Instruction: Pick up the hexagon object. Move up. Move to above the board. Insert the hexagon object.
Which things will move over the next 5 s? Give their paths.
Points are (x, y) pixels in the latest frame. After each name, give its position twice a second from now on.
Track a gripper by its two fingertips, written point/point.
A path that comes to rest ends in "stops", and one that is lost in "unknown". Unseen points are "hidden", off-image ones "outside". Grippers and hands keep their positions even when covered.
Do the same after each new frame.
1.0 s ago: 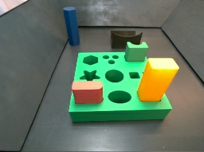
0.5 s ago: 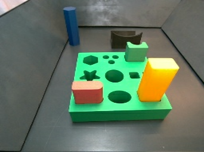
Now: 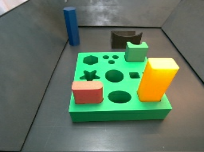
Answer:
blue hexagonal peg: (72, 26) (72, 26) (72, 26) (70, 27) (70, 26) (71, 21) (68, 13) (66, 7) (64, 3) (69, 4) (76, 6)
gripper: (91, 2)/(70, 2) (81, 10)/(60, 10) (82, 20)/(62, 20) (75, 20)/(66, 20) (75, 20)/(66, 20) (76, 13)/(66, 14) (73, 1)/(63, 2) outside outside outside outside

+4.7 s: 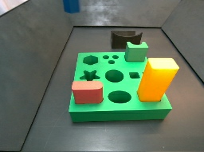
blue hexagonal peg: (71, 5) (80, 7) (89, 9) (88, 9) (87, 13) (86, 18) (88, 26) (90, 34) (90, 35) (89, 36) (90, 42)
gripper: outside outside outside outside outside (96, 0)/outside (96, 16)/(81, 16) (99, 26)/(86, 26) (99, 27)/(85, 28) (96, 28)/(83, 28) (98, 35)/(85, 36)

